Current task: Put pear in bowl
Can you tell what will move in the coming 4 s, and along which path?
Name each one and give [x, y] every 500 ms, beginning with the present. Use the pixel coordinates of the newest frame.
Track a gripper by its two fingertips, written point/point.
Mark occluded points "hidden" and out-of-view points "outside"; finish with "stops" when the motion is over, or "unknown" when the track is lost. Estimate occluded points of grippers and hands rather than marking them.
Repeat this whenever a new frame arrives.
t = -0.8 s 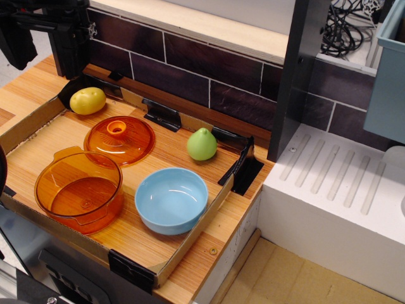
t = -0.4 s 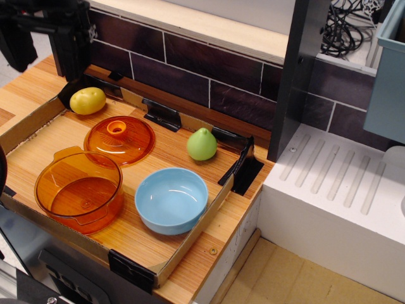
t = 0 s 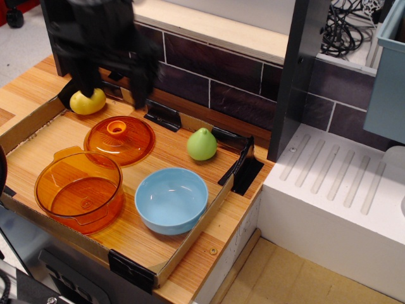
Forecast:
green pear: [202, 145] [202, 145] [202, 145] [206, 145] [209, 145] [205, 126] [183, 140] [164, 170] [164, 199]
black robot gripper: [87, 96]/[139, 108] [124, 121]/[172, 131] [161, 145]/[204, 155] [181, 154]/[223, 164] [189, 156]/[226, 163] [186, 139]/[222, 144] [163, 153]/[201, 161] [142, 174]/[184, 184] [135, 142]/[186, 152]

